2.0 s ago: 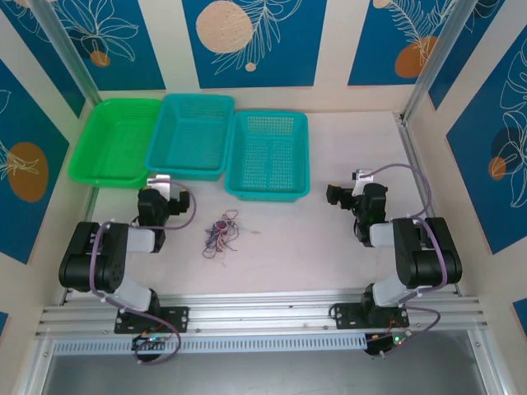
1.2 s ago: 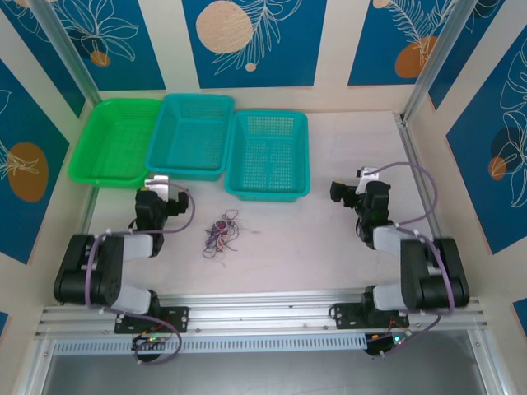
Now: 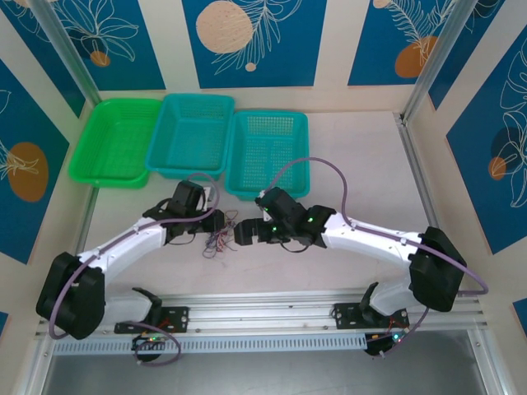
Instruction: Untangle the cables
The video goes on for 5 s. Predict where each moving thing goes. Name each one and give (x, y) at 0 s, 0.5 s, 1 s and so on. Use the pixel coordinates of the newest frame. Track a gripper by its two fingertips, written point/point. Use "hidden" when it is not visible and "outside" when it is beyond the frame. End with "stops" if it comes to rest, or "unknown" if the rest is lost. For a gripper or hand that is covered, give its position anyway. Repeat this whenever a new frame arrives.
white cable: (224, 230) (223, 230) (236, 224) (236, 218) (236, 211) (273, 171) (301, 132) (280, 144) (275, 176) (267, 177) (267, 177)
white cable: (222, 236) (222, 236) (237, 240) (240, 243) (242, 245) (245, 242) stops
white cable: (220, 235) (220, 235) (236, 241) (237, 244) (239, 247) (241, 244) stops
red cable: (221, 240) (221, 240) (237, 247) (237, 250) stops
red cable: (224, 232) (224, 232) (241, 240) (245, 241) (248, 241) stops
dark purple cable bundle: (220, 236) (219, 237) (235, 240) (236, 244) (237, 248) (240, 243) stops
robot's left gripper: (215, 221)/(222, 220) (223, 217)/(223, 217) (236, 212)/(236, 212) (234, 212)/(240, 218) (240, 220)/(248, 226) (232, 230)/(237, 231) (211, 206)/(232, 208) (188, 209)/(211, 214) (204, 224)/(227, 227) (223, 240)/(241, 244) (233, 247)/(233, 247)
robot's right gripper: (238, 236)/(265, 233) (235, 230)/(261, 225) (240, 219)/(258, 202) (240, 214)/(240, 213) (232, 201)/(232, 201) (275, 163)/(275, 163) (302, 119)/(302, 119) (276, 129)/(281, 131) (272, 154)/(291, 160) (262, 222)/(279, 218) (269, 243)/(281, 243)

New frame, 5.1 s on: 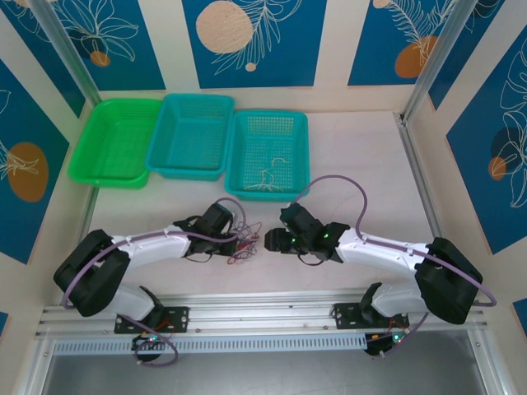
white cable: (246, 241) (247, 241) (256, 238) (282, 233) (280, 225) (273, 212) (284, 198) (285, 188) (271, 191) (269, 197) (269, 201)
white cable: (242, 243) (242, 243) (243, 241) (246, 236) (251, 236) (257, 246) (275, 250) (303, 233) (284, 236) stops
red cable: (240, 251) (240, 251) (242, 249) (253, 242) (262, 241) (263, 241) (266, 250) (276, 262) stops
red cable: (248, 238) (248, 238) (249, 236) (258, 231) (266, 230) (264, 235) (274, 237) (295, 225) (277, 232) stops
dark purple cable bundle: (240, 241) (240, 241) (238, 239) (236, 235) (244, 238) (252, 250) (274, 255) (305, 235) (286, 238) stops
robot's left gripper: (233, 246)/(233, 246) (235, 245)/(235, 245) (230, 244)/(230, 244) (209, 240)/(209, 240) (220, 217)/(233, 221) (254, 223)/(265, 226) (238, 234)/(244, 234) (238, 206)/(253, 213) (263, 207)/(275, 224) (274, 205)/(274, 205) (274, 201)/(274, 201)
robot's right gripper: (268, 241)/(281, 242) (257, 242)/(266, 246) (262, 242)/(262, 242) (318, 225)/(318, 226) (297, 210)/(297, 210) (274, 204)/(274, 204) (315, 161)/(315, 161) (299, 168)/(299, 168) (279, 178)/(279, 178) (274, 184)/(276, 184) (284, 229)/(297, 227)

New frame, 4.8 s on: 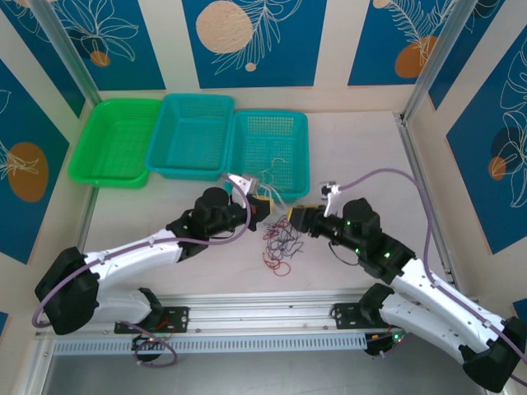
white cable: (270, 197) (268, 206) (219, 200) (213, 188) (274, 143) (277, 169) (278, 174) stops
white cable: (283, 236) (282, 237) (283, 239) (288, 248) (288, 245) (288, 245) (288, 247) (288, 248) (276, 241) (261, 231) (247, 223)
red cable: (275, 230) (274, 234) (273, 236) (279, 244) (280, 243) (280, 243) (280, 243) (279, 246) (270, 241) (263, 238) (263, 239)
dark purple cable bundle: (285, 239) (283, 241) (287, 242) (292, 250) (293, 246) (293, 246) (293, 249) (293, 250) (282, 245) (274, 240) (276, 239)
robot's left gripper: (273, 201)/(273, 201) (277, 197)/(277, 197) (223, 178)/(223, 178) (211, 173)/(211, 173) (264, 136)/(267, 137) (256, 145)/(277, 148) (248, 201)/(265, 208) (249, 238)/(264, 242) (247, 233)/(257, 234) (247, 228)/(258, 232) (256, 226)/(256, 226)
robot's right gripper: (288, 209)/(297, 208) (266, 223)/(280, 218) (280, 223)/(289, 223) (288, 221)/(303, 221) (301, 213)/(315, 214) (303, 217)/(318, 219) (294, 229)/(311, 233) (285, 240)/(296, 243) (277, 235)/(277, 235) (271, 234)/(271, 234) (270, 233)/(274, 234)

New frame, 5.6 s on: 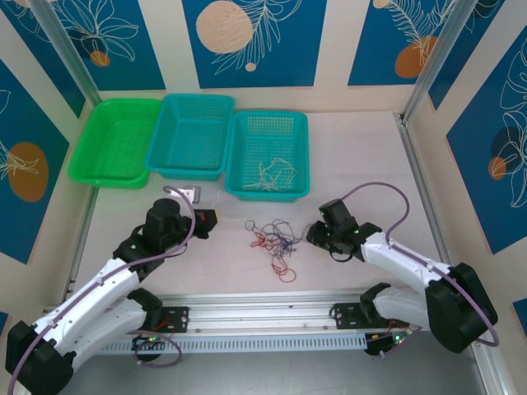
white cable: (231, 212) (194, 205) (158, 197) (176, 174) (230, 142) (273, 119) (271, 137) (270, 156) (268, 170) stops
red cable: (282, 267) (282, 267) (282, 266) (282, 266) (282, 266) (282, 266) (282, 266) (282, 266) (281, 261) (272, 237) (264, 213)
red cable: (262, 241) (279, 243) (295, 245) (302, 245) stops
dark purple cable bundle: (278, 237) (293, 240) (309, 244) (315, 244) stops
robot's left gripper: (216, 212)/(216, 212) (224, 215)/(224, 215) (153, 201)/(153, 201) (157, 197)/(157, 197) (208, 149)/(208, 149) (249, 114)/(249, 114) (252, 154)/(270, 153) (242, 166)/(258, 170) (259, 250)/(270, 251) (280, 268)/(280, 268) (270, 232)/(270, 232)
robot's right gripper: (311, 235)/(319, 238) (246, 233)/(262, 227) (291, 233)/(304, 234) (287, 228)/(306, 230) (301, 202)/(321, 208) (307, 204)/(329, 211) (307, 206)/(328, 214) (306, 214)/(330, 224) (303, 220)/(328, 230) (305, 220)/(329, 230) (289, 231)/(310, 233)

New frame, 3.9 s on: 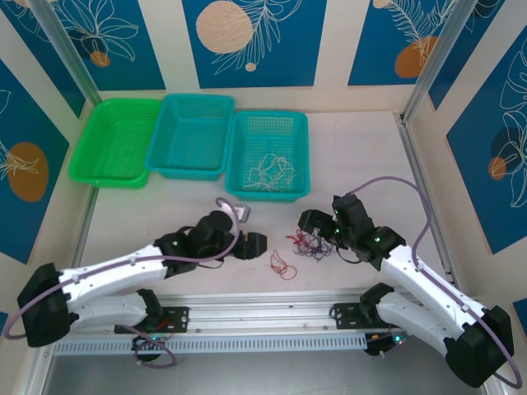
red cable: (282, 266) (274, 242) (265, 218) (248, 189) (207, 149) (207, 157) stops
red cable: (300, 241) (300, 241) (300, 241) (300, 241) (300, 241) (300, 241) (300, 241) (296, 239) (281, 242) stops
dark purple cable bundle: (315, 244) (315, 244) (315, 244) (315, 244) (315, 244) (315, 244) (315, 244) (310, 243) (292, 240) (290, 242) (288, 244)
robot's left gripper: (252, 238)/(267, 241) (277, 269)/(280, 269) (275, 241)/(275, 241) (240, 177)/(240, 177) (197, 138)/(197, 138) (191, 132)/(198, 127) (227, 187)/(235, 185) (255, 239)/(265, 239) (254, 242)/(267, 240) (258, 247)/(271, 244) (270, 246)/(275, 244)
robot's right gripper: (304, 220)/(328, 230) (305, 220)/(329, 230) (292, 233)/(313, 234) (285, 228)/(305, 229) (288, 228)/(308, 229) (297, 226)/(319, 230) (308, 228)/(332, 238) (312, 241)/(314, 242) (295, 234)/(295, 235) (289, 235)/(289, 235) (289, 235)/(289, 235)

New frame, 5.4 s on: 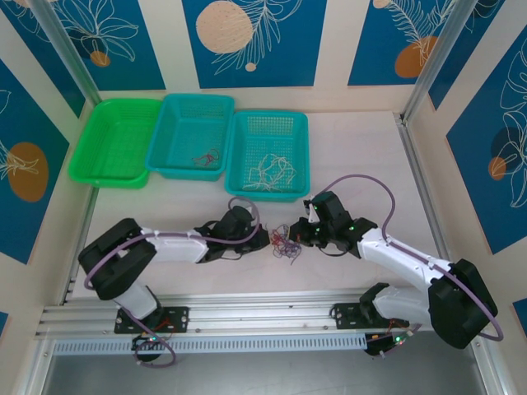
red cable: (278, 240) (281, 238) (282, 238) (284, 238) (283, 238) (270, 236) (254, 234) (218, 224) (206, 166) (203, 152) (200, 155)
dark purple cable bundle: (287, 244) (293, 243) (292, 243) (293, 243) (293, 243) (300, 242) (309, 242) (331, 241) (311, 243) (306, 244) (290, 241)
robot's left gripper: (269, 239)/(269, 239) (253, 233)/(259, 229) (269, 238)/(274, 232) (277, 235)/(281, 230) (273, 237)/(278, 231) (275, 238)/(279, 232) (267, 229)/(267, 229) (208, 215)/(208, 215) (192, 161)/(192, 161) (192, 140)/(196, 135) (198, 150)/(204, 145)
robot's right gripper: (290, 234)/(290, 234) (298, 235)/(298, 235) (297, 235)/(297, 235) (297, 235)/(297, 235) (298, 235)/(298, 235) (298, 235)/(298, 235) (308, 237)/(308, 237) (347, 240)/(347, 241) (322, 237)/(322, 237) (317, 235)/(317, 235) (307, 231)/(307, 232)

